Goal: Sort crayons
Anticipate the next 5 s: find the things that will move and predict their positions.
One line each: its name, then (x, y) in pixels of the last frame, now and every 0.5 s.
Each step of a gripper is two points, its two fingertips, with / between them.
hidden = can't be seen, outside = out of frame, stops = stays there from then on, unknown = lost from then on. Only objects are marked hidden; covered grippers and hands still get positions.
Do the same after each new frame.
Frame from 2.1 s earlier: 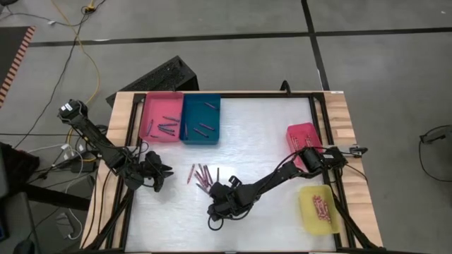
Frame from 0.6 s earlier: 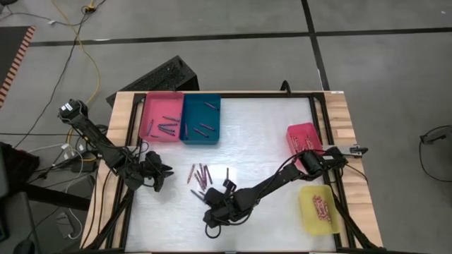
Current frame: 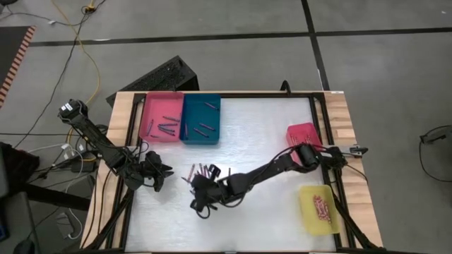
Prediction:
dark blue crayon: (189, 182) (182, 164) (176, 149) (172, 129) (169, 114) (168, 108) (166, 105) (162, 111) (162, 116) (165, 119) (174, 124)
robot's left gripper: (173, 169)/(174, 172) (173, 169)/(174, 172) (173, 169)/(174, 172) (174, 170)/(175, 174) (176, 176)/(176, 180) (175, 183)/(174, 188) (171, 182)/(169, 187) stops
robot's right gripper: (194, 185)/(194, 185) (187, 167)/(187, 167) (179, 153)/(179, 153) (176, 131)/(176, 130) (174, 115)/(174, 115) (173, 111)/(173, 111) (171, 109)/(171, 109) (166, 111)/(166, 111) (168, 117)/(168, 117) (171, 122)/(171, 122) (173, 125)/(173, 123)

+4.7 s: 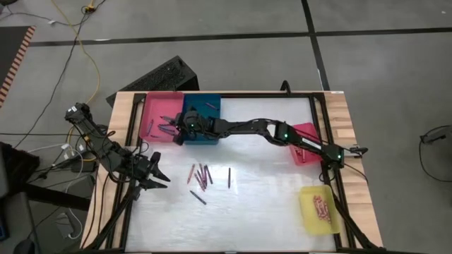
dark blue crayon: (167, 120) (177, 126) stops
robot's left gripper: (170, 182)/(168, 186) (170, 182)/(167, 187) (170, 182)/(167, 187) (170, 182)/(168, 186) (172, 177)/(170, 181) (172, 173)/(172, 177) stops
robot's right gripper: (171, 123)/(172, 122) (172, 126)/(173, 124) (176, 114)/(177, 112) (215, 116)/(216, 114) (243, 155)/(244, 152) (248, 178)/(250, 177) (235, 179)/(238, 177) (229, 178)/(235, 174) (227, 179)/(233, 175) (231, 179)/(234, 178) (233, 179)/(233, 179)

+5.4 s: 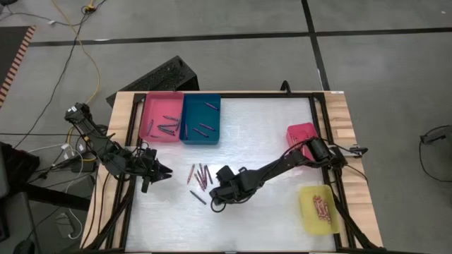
dark purple crayon: hidden (203, 171) (193, 153) (195, 132) (199, 123) (203, 115) (204, 117) (204, 122) (203, 127) hidden (196, 137)
robot's right gripper: (224, 182)/(224, 182) (208, 176)/(208, 176) (196, 156)/(196, 156) (197, 132)/(197, 131) (202, 114)/(202, 114) (204, 114)/(204, 113) (204, 114)/(204, 114) (201, 123)/(201, 123) (200, 123)/(202, 122) (195, 127)/(198, 123) (198, 169)/(201, 165)

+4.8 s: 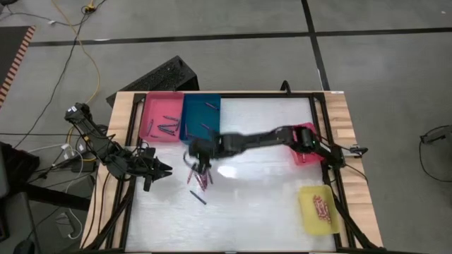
purple crayon: (208, 174) hidden hidden hidden hidden (205, 174) (203, 176) (201, 175) (201, 161) (200, 147) (199, 133)
robot's right gripper: (197, 153)/(199, 148) (209, 177)/(212, 173) (209, 179)/(212, 175) (207, 179)/(211, 175) (208, 182)/(211, 178) (209, 183)/(211, 181) (210, 183)/(210, 182) (209, 181)/(209, 181) (205, 167)/(205, 167) (202, 143)/(202, 143) (203, 130)/(203, 130)

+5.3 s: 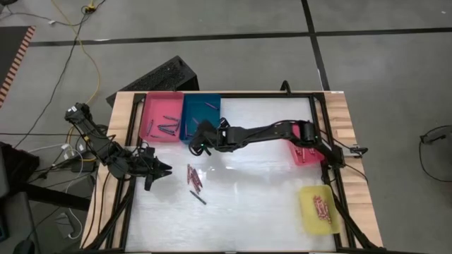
robot's right gripper: (203, 130)/(203, 130) (204, 127)/(204, 127) (204, 126)/(204, 125) (204, 129)/(204, 129) (201, 131)/(203, 130) (197, 135)/(200, 132) (191, 189)/(193, 186) (194, 203)/(196, 200) (198, 201)/(199, 197) (200, 203)/(202, 200) (201, 202)/(201, 202)

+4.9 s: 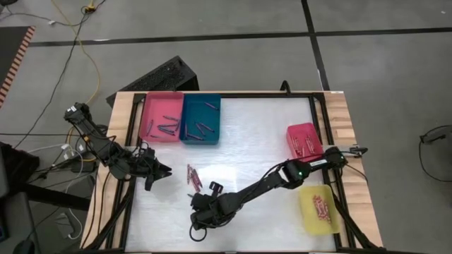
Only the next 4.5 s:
dark teal crayon: (196, 199) (194, 198) (191, 191) (186, 176) (181, 156) (177, 141) (173, 129) (169, 117) (167, 116) (167, 121)
robot's right gripper: (201, 202)/(201, 202) (199, 201)/(199, 201) (196, 197)/(196, 197) (193, 181)/(193, 181) (189, 160)/(189, 160) (178, 134)/(178, 134) (176, 117)/(176, 117) (173, 117)/(173, 117) (172, 120)/(172, 120) (172, 126)/(173, 126)

